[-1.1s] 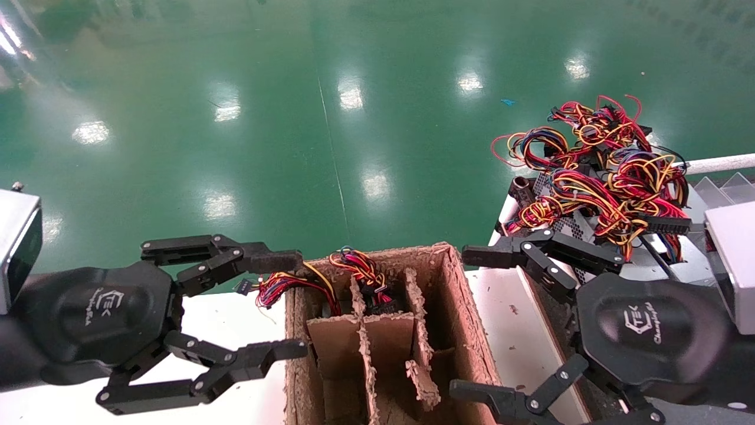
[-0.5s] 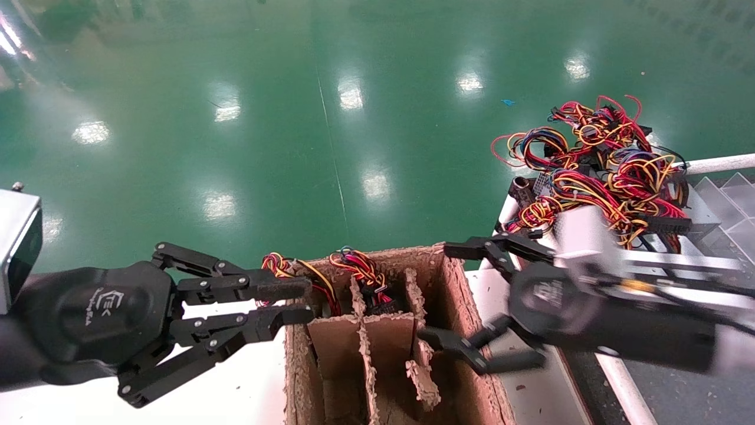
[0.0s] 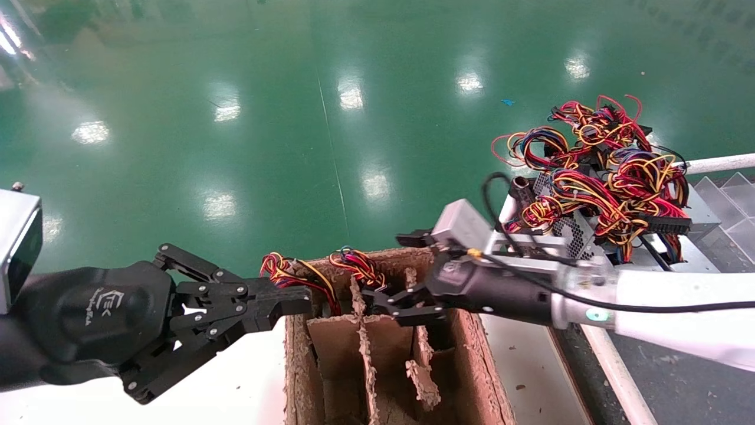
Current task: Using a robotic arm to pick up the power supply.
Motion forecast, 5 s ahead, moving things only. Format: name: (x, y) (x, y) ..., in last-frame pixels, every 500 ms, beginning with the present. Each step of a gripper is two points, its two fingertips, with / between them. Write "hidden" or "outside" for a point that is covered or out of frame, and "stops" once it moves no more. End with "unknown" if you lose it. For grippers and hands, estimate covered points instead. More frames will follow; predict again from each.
grey power supply with colored wires: (385, 316) (385, 316) (385, 316) (391, 308) (448, 250) (587, 121) hidden hidden hidden (728, 291) (725, 272)
robot's left gripper: (313, 305)/(313, 296) (313, 311)/(312, 291) (309, 336)/(305, 270) (297, 364)/(293, 251) (291, 374)/(287, 245) stops
robot's right gripper: (381, 297)/(404, 252) (357, 285)/(377, 252) (355, 280)/(365, 264) (375, 254)/(379, 249) (463, 164)/(467, 159) outside outside outside outside outside outside

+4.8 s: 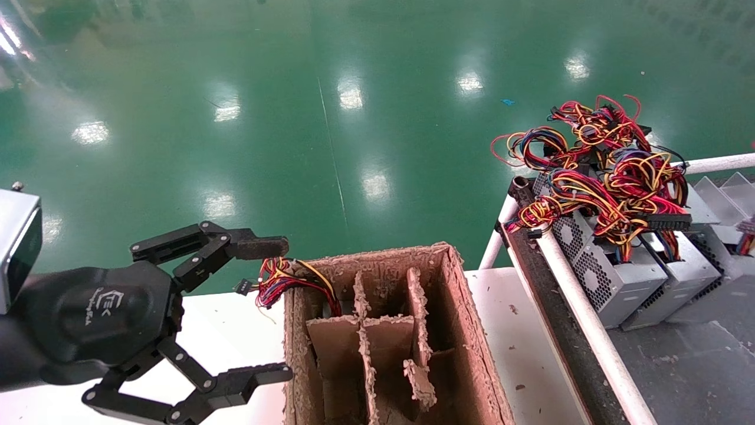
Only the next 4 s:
grey power supply with colored wires: (727, 277) (722, 264) (717, 262) (712, 260) stops
robot's right gripper: outside outside (751, 146)/outside (655, 184)/(687, 153) (579, 234)/(604, 184) (518, 303)/(532, 230) (478, 392)/(480, 287) stops

